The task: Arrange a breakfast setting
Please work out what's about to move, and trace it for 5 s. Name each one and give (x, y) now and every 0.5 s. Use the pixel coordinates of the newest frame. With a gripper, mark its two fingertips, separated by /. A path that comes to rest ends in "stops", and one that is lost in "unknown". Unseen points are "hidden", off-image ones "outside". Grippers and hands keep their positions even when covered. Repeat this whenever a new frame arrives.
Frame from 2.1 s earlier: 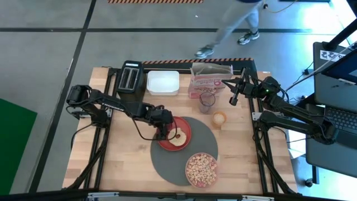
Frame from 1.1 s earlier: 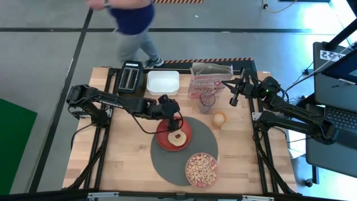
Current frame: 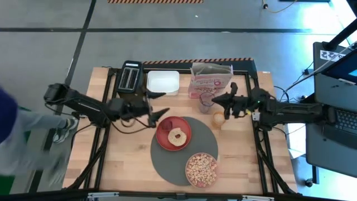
gold spoon: (206, 104) (206, 104) (206, 104) hidden hidden hidden hidden hidden (204, 95) (202, 104) (195, 125)
clear plastic cup: (206, 103) (206, 103) (206, 103) (206, 102) (206, 101) (204, 99) (205, 95) stops
robot's left gripper: (166, 95)/(170, 109) (163, 94)/(163, 110) (155, 87)/(158, 102) stops
robot's right gripper: (211, 100)/(211, 100) (202, 91)/(202, 90) (200, 98)/(201, 93) (198, 97)/(199, 93) (197, 96)/(198, 93) (199, 95)/(199, 94) (198, 95)/(199, 94) (200, 93)/(201, 92) (203, 92)/(203, 92) (202, 99)/(202, 99) (193, 135)/(193, 134)

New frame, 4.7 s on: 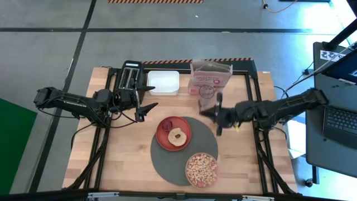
gold spoon: (200, 111) (191, 135) (184, 145) (180, 166) (176, 173) (177, 173) (176, 173) (176, 173) (178, 173) (178, 170) (179, 167)
robot's left gripper: (155, 88)/(158, 103) (154, 86)/(157, 102) (149, 81)/(153, 97) (151, 84)/(153, 99) (154, 100)/(153, 116) (155, 114)/(151, 130) (155, 155)/(149, 170) (175, 167)/(173, 179) (174, 164)/(173, 176) (173, 166)/(172, 177) (171, 168)/(174, 170)
robot's right gripper: (199, 114)/(199, 114) (189, 143)/(189, 143) (181, 155)/(181, 155) (180, 179)/(180, 179) (175, 184)/(174, 183) (176, 184)/(176, 183) (174, 184)/(174, 183) (173, 184)/(173, 184) (175, 182)/(174, 182) (175, 180)/(174, 180) (179, 180)/(179, 179)

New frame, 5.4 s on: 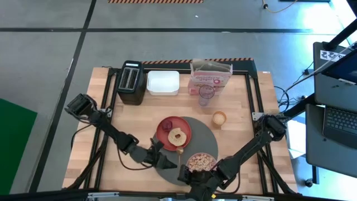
gold spoon: (179, 165) (177, 174) (174, 170) (172, 169) (170, 170) (168, 173) hidden hidden hidden (172, 179) (177, 179)
robot's left gripper: (174, 165)/(177, 166) (175, 162)/(170, 174) (177, 163)/(171, 173) (175, 165)/(172, 172) (173, 170)/(172, 170) (174, 172)/(173, 172) (175, 172)/(174, 172) (170, 179)/(169, 179) (174, 171)/(174, 171) (169, 180)/(169, 180) (178, 181)/(178, 181)
robot's right gripper: (179, 180)/(179, 180) (177, 187)/(176, 187) (173, 183)/(173, 183) (171, 182)/(171, 182) (170, 182)/(170, 181) (176, 175)/(176, 174) (190, 169)/(190, 168) (200, 152)/(200, 151) (204, 147)/(204, 146) stops

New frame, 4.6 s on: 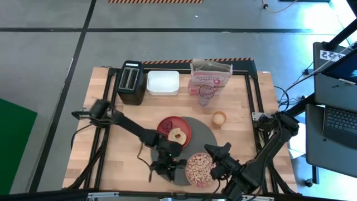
gold spoon: (172, 179) (178, 179) (181, 170) stops
robot's left gripper: (172, 181)/(171, 181) (179, 180)/(178, 180) (181, 175)/(181, 175) (183, 173)/(182, 173) (182, 173)/(181, 173) (182, 174)/(180, 174) (182, 174)/(181, 174) (182, 174)/(181, 174) (184, 173)/(180, 174) (183, 174)/(178, 174) (179, 178)/(175, 178)

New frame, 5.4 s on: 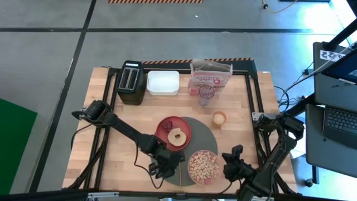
robot's left gripper: (176, 170)/(171, 172) (167, 168)/(164, 169) (165, 168)/(165, 168) (165, 168)/(165, 168) (166, 167)/(166, 167) (167, 169)/(167, 169) (165, 189)/(165, 189) (164, 178)/(164, 178) (174, 129)/(174, 129) (158, 108)/(158, 108) (142, 105)/(142, 105)
robot's right gripper: (222, 155)/(222, 154) (219, 159)/(219, 157) (221, 159)/(221, 158) (222, 160)/(222, 158) (218, 166)/(218, 165) (219, 161)/(220, 160) (199, 178)/(199, 176) (182, 179)/(181, 178) (200, 128)/(200, 128) (246, 107)/(246, 107) (253, 100)/(253, 100)

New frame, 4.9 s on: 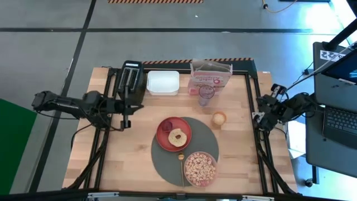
robot's left gripper: (144, 107)/(144, 107) (141, 101)/(141, 101) (142, 98)/(142, 98) (143, 100)/(143, 100) (140, 100)/(140, 100) (138, 104)/(138, 104) (143, 117)/(143, 117) stops
robot's right gripper: (257, 100)/(257, 100) (248, 102)/(248, 102) (241, 97)/(241, 97) (235, 93)/(235, 93) (247, 90)/(247, 90) (237, 100)/(237, 100) (224, 113)/(224, 113) (222, 121)/(222, 120) stops

